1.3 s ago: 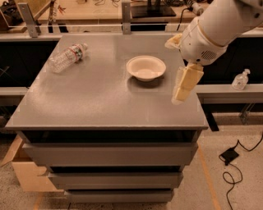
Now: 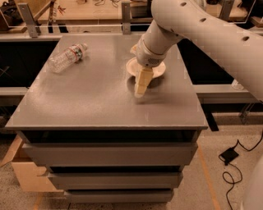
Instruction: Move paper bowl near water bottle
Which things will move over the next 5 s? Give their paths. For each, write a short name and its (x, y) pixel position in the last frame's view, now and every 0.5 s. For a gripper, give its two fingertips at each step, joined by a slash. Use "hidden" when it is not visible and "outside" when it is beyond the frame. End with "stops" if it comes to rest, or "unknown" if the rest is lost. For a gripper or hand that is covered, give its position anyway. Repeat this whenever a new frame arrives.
white paper bowl: (146, 69) (146, 69) (146, 69) (146, 67) (147, 66) (149, 66) (147, 59) (145, 57) (133, 51) (121, 46) (116, 48)
robot gripper with yellow fingers: (138, 95)/(131, 51) (146, 94)/(140, 51) (151, 91)/(147, 55) (152, 80)/(150, 63) (152, 74)/(152, 65) (153, 69)/(153, 63) (153, 58)/(152, 53) (151, 56)/(150, 52) (141, 51)/(140, 46) (130, 47)/(128, 41) (124, 50)/(122, 43)

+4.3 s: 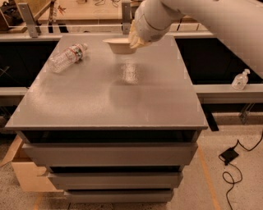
white paper bowl: (123, 46) (118, 47) (112, 49) (107, 50) (101, 53) (96, 55) (95, 57) stops
robot gripper with yellow fingers: (131, 47)/(130, 41) (126, 49)/(124, 42) (121, 51)/(118, 43) (115, 54)/(113, 45) (110, 57)/(107, 47) (105, 61)/(102, 49) (103, 64)/(101, 51) (103, 64)/(100, 52) (102, 65)/(100, 52) (106, 73)/(95, 45) (107, 75)/(92, 38)

